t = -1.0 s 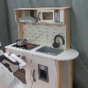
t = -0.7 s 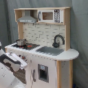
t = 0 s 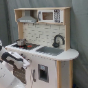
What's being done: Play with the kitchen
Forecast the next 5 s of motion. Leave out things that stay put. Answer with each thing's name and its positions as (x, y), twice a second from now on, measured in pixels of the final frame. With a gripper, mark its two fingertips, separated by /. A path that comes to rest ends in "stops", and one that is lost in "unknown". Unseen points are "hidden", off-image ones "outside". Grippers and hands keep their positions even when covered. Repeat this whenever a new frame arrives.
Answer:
gripper: (23, 55)/(28, 59) (20, 55)/(26, 60) (21, 55)/(27, 60) (22, 57)/(25, 59) (24, 57)/(24, 57) (24, 58)/(24, 58) (24, 58)/(24, 58) (24, 58)/(24, 58) (24, 58)/(24, 58) (24, 58)/(24, 58) (22, 57)/(28, 58)

